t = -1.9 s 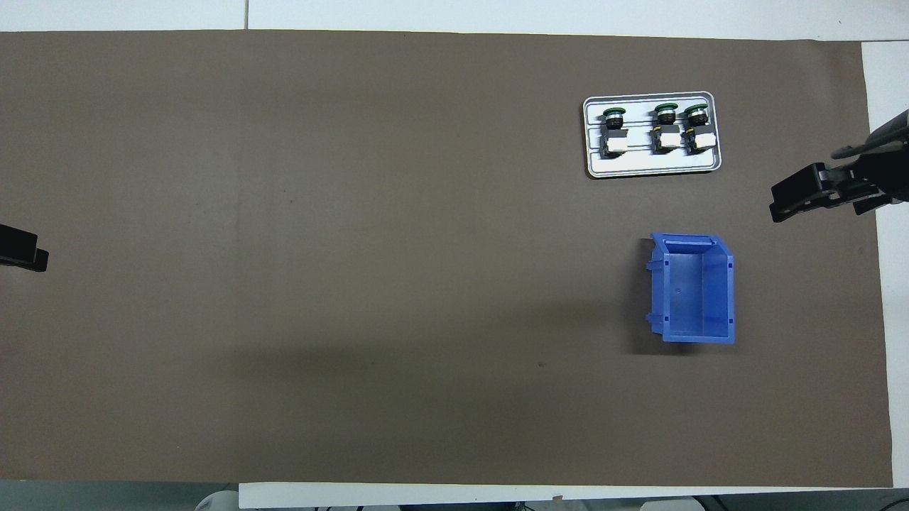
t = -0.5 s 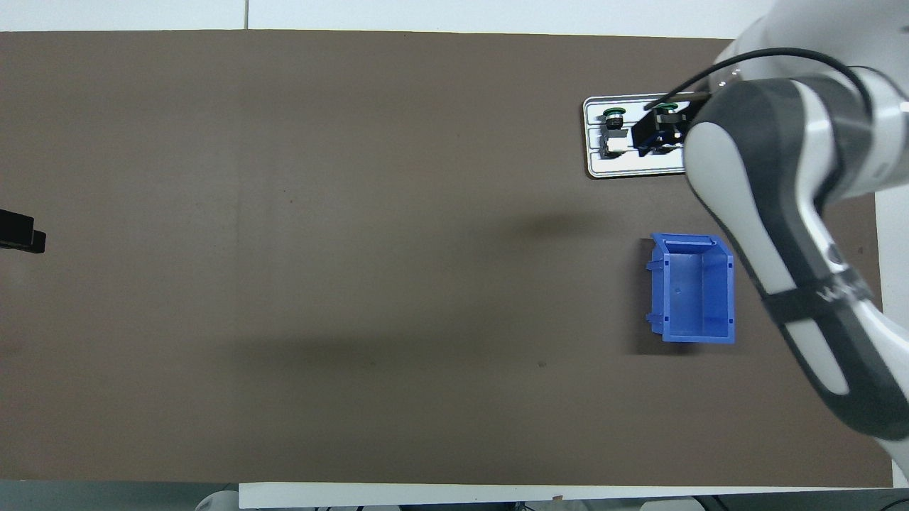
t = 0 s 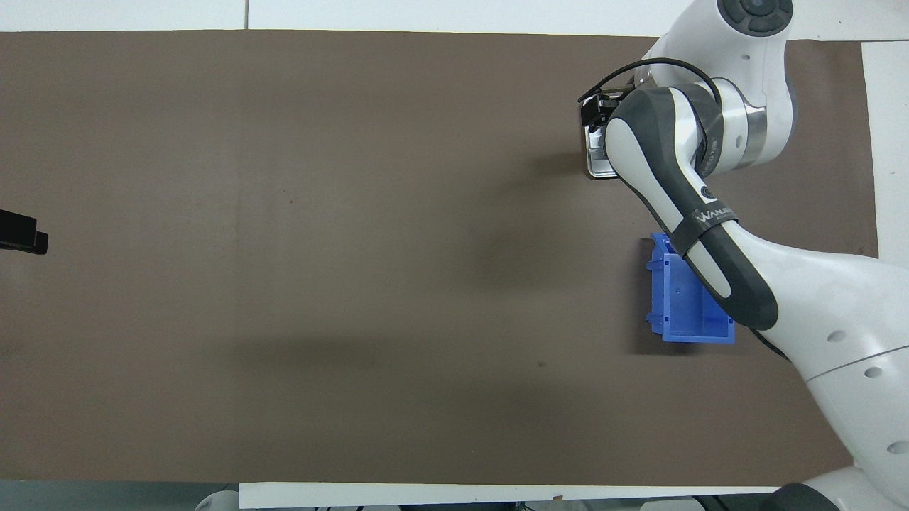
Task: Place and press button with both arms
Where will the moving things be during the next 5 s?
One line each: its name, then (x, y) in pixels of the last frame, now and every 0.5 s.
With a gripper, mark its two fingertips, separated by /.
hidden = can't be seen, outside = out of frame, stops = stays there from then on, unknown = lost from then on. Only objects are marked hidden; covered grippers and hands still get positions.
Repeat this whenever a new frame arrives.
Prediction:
robot's right gripper: (645, 124)/(593, 127) (635, 122)/(589, 124) (634, 134)/(593, 135) (624, 141)/(602, 141) (625, 146)/(601, 147) (524, 208)/(499, 200) (441, 243)/(425, 225) (427, 251)/(420, 230) (440, 257)/(436, 236) (432, 255)/(431, 233) (433, 250)/(426, 199)

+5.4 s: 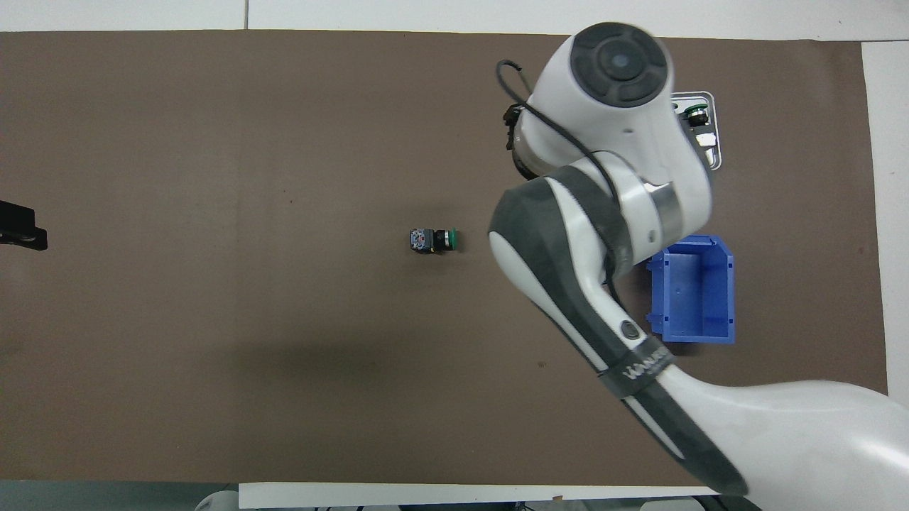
green push button: (433, 240) (433, 240) (433, 240) (433, 240) (433, 240) (433, 240) (433, 240) (435, 238) (435, 235) (408, 202) (401, 204)
robot's left gripper: (32, 241)/outside (113, 230)/(34, 266) (218, 210)/(161, 259) (326, 188)/(300, 243) (392, 199)/(380, 252) (424, 207)/(419, 256) (432, 210)/(429, 256) (437, 225)/(436, 250) (438, 220)/(437, 240) (405, 188)/(406, 209) (399, 193)/(398, 215)
robot's right gripper: (525, 209)/(506, 152) (676, 217)/(629, 162) (848, 224)/(770, 195) (866, 214)/(787, 207) (878, 201)/(798, 204) stops

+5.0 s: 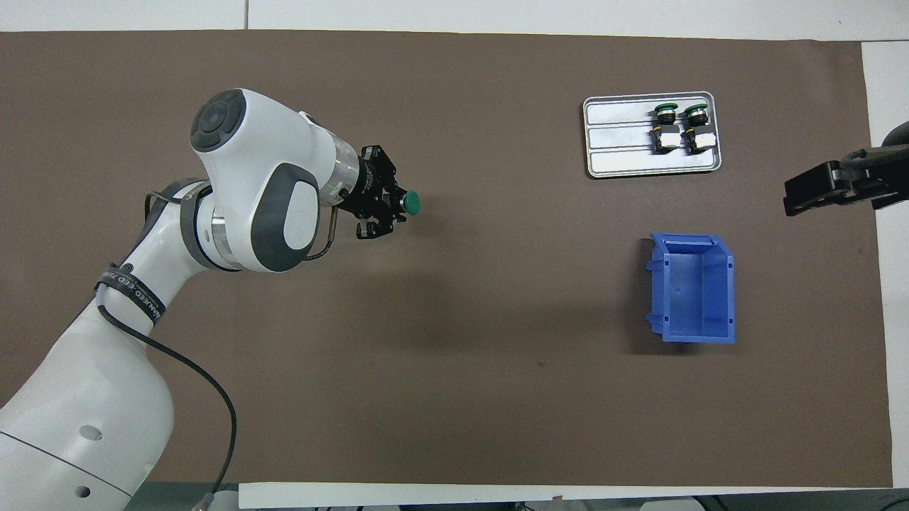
green push button: (401, 204) (408, 206) (416, 208) (410, 214) (397, 221) (385, 229) stops
robot's left gripper: (400, 193)/(399, 215) (410, 186)/(409, 209) (420, 191)/(421, 214) (416, 199)/(418, 222) (390, 205)/(393, 227) (388, 214)/(391, 236) (388, 218)/(391, 240) (386, 215)/(390, 245) (381, 207)/(387, 248) (367, 187)/(377, 240) (348, 190)/(350, 246)

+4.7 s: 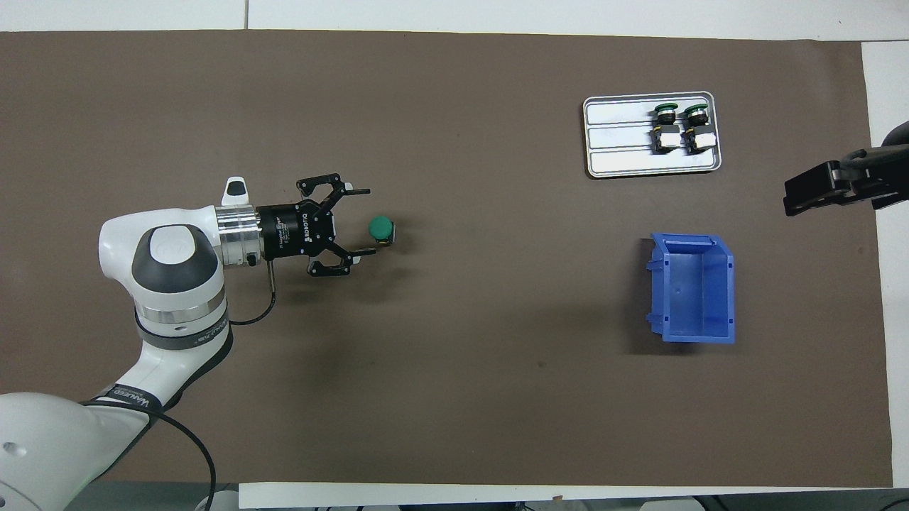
robot's left gripper: (364, 190)/(370, 245) (338, 189)/(336, 246) (323, 190)/(305, 243) (306, 191)/(274, 239) (293, 191)/(247, 227) (295, 200)/(242, 220) (320, 211)/(303, 215) (369, 221)/(362, 223) (373, 215)/(372, 215) stops

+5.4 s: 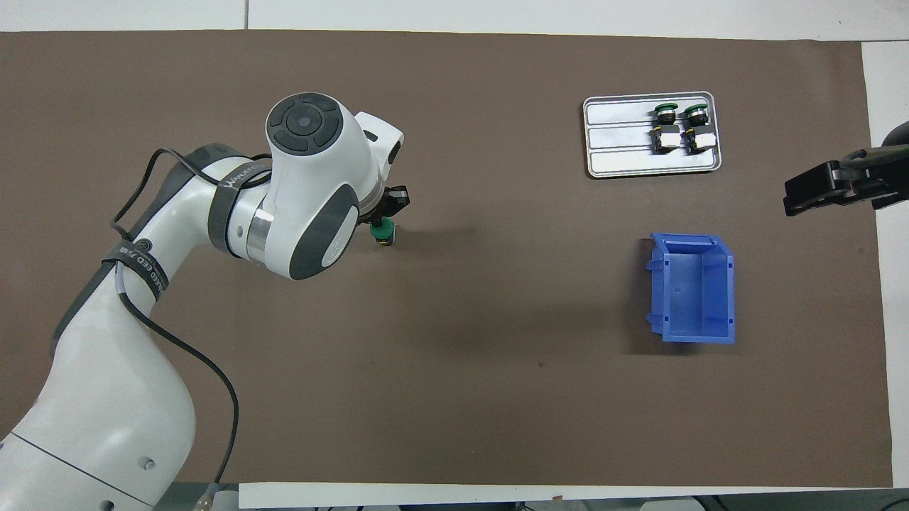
robot's left gripper: (375, 218)/(375, 218) (374, 215)/(372, 215) (352, 195)/(342, 198) (322, 182)/(267, 200) (257, 195)/(197, 209) (186, 212)/(119, 222) (131, 225)/(57, 235) (110, 237)/(35, 247) (70, 234)/outside (34, 220)/outside (35, 220)/outside
robot's right gripper: (873, 200)/(791, 206) (873, 200)/(791, 206) (873, 200)/(791, 206) (873, 200)/(791, 206) (861, 202)/(780, 209) (671, 198)/(598, 204) (472, 210)/(408, 209) (415, 227)/(360, 223) (403, 225)/(352, 225) (393, 227)/(371, 227) (416, 215)/(398, 217)

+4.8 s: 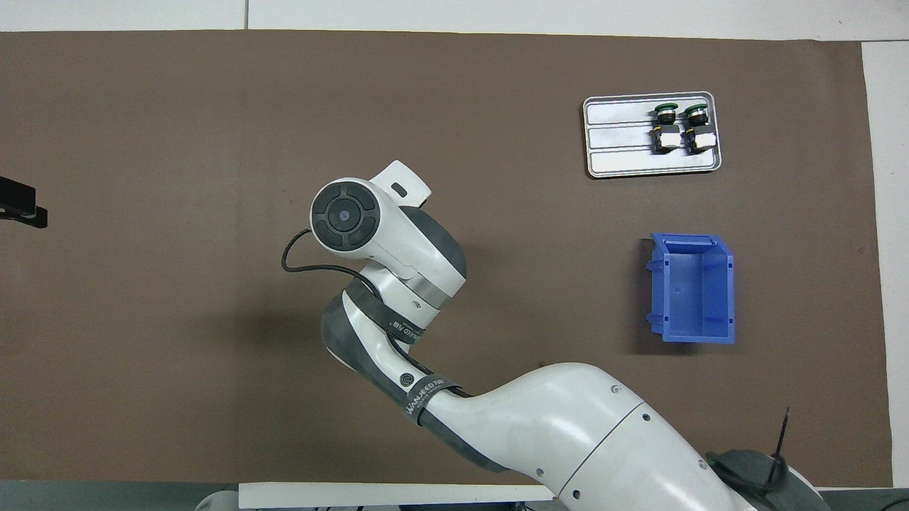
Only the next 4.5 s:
robot's left gripper: (34, 218)/outside (41, 224)/outside (64, 227)/outside (72, 228)/outside stops
robot's right gripper: (396, 230)/(378, 230) (500, 192)/(480, 196) (661, 239)/(641, 245) (719, 259)/(700, 263) (696, 267)/(678, 271) (697, 267)/(672, 272) (702, 266)/(674, 272) (744, 258)/(709, 266) (879, 215)/(805, 225) (869, 209)/(793, 219)

